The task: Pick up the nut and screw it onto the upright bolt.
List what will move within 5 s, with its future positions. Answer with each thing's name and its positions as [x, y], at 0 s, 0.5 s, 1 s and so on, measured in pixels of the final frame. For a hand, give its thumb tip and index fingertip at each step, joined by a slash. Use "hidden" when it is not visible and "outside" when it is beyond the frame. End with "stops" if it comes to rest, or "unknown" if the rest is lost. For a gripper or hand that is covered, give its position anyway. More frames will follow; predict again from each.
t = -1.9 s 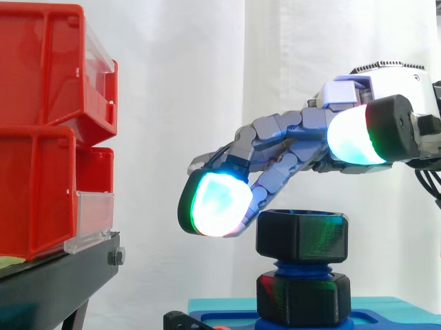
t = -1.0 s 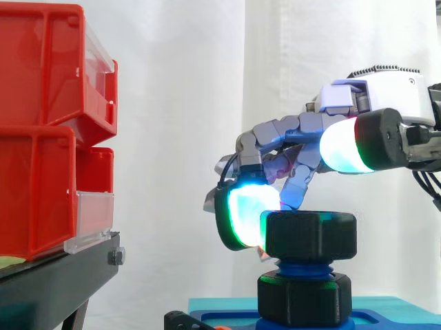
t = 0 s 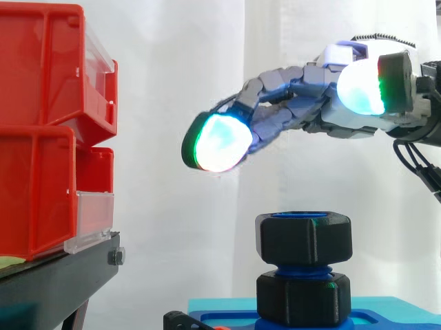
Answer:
five-fingered robot hand: [340, 87]/[211, 168] [349, 95]/[208, 197] [354, 112]/[211, 220] [351, 113]/[209, 220] [349, 115]/[209, 222] [353, 130]/[216, 236] [353, 142]/[238, 245] [348, 146]/[267, 247] [342, 129]/[270, 227] [333, 80]/[233, 173] [328, 138]/[214, 237]

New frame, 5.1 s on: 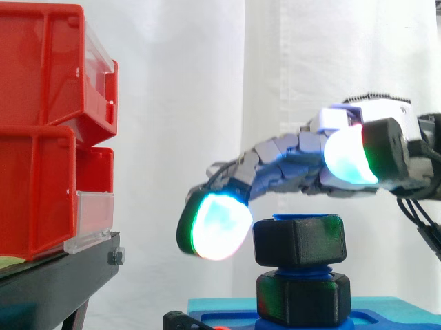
five-fingered robot hand: [327, 155]/[213, 256] [338, 166]/[221, 275] [331, 143]/[250, 251] [323, 117]/[281, 224] [317, 83]/[248, 181] [318, 108]/[206, 203] [322, 143]/[214, 250] [326, 136]/[229, 253] [323, 121]/[243, 236] [322, 95]/[262, 208] [325, 98]/[208, 206]

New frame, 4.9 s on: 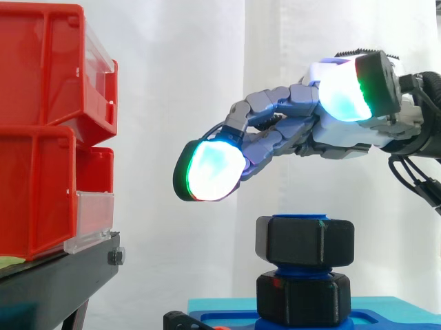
five-fingered robot hand: [322, 93]/[207, 198] [335, 126]/[219, 243] [338, 138]/[236, 255] [331, 138]/[252, 248] [331, 152]/[285, 252] [323, 97]/[261, 202] [334, 127]/[230, 230] [335, 125]/[220, 240] [334, 124]/[224, 243] [330, 129]/[236, 244] [326, 133]/[255, 240]

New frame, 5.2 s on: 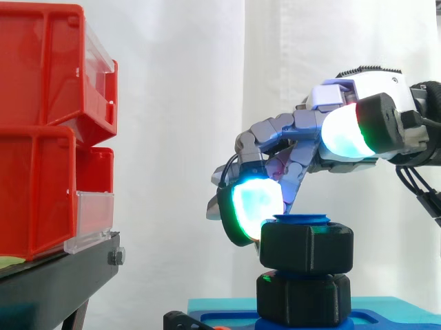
five-fingered robot hand: [325, 134]/[265, 237] [327, 123]/[245, 234] [330, 112]/[225, 231] [331, 108]/[213, 231] [329, 113]/[212, 235] [327, 118]/[211, 240] [325, 126]/[211, 243] [321, 132]/[217, 244] [318, 125]/[236, 235] [315, 119]/[255, 226] [315, 105]/[262, 212]

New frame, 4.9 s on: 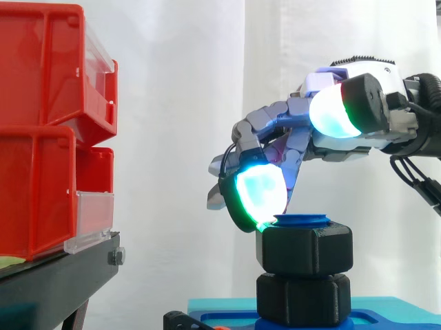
five-fingered robot hand: [313, 113]/[271, 219] [323, 73]/[225, 183] [317, 85]/[204, 205] [328, 102]/[209, 227] [329, 110]/[211, 233] [329, 120]/[215, 241] [332, 130]/[225, 251] [330, 134]/[250, 250] [327, 114]/[262, 227] [326, 90]/[249, 204] [325, 110]/[215, 226]

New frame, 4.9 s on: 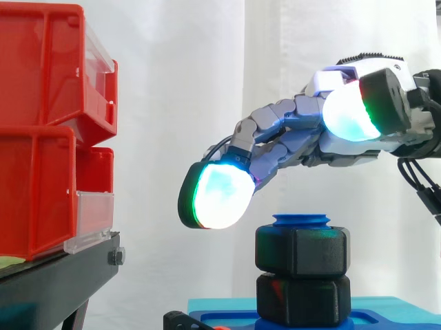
five-fingered robot hand: [326, 114]/[215, 225] [322, 96]/[214, 227] [318, 101]/[215, 234] [315, 103]/[226, 234] [313, 104]/[241, 231] [312, 107]/[251, 231] [316, 111]/[237, 232] [312, 88]/[207, 208] [326, 111]/[208, 254] [322, 115]/[209, 249] [325, 142]/[218, 268]

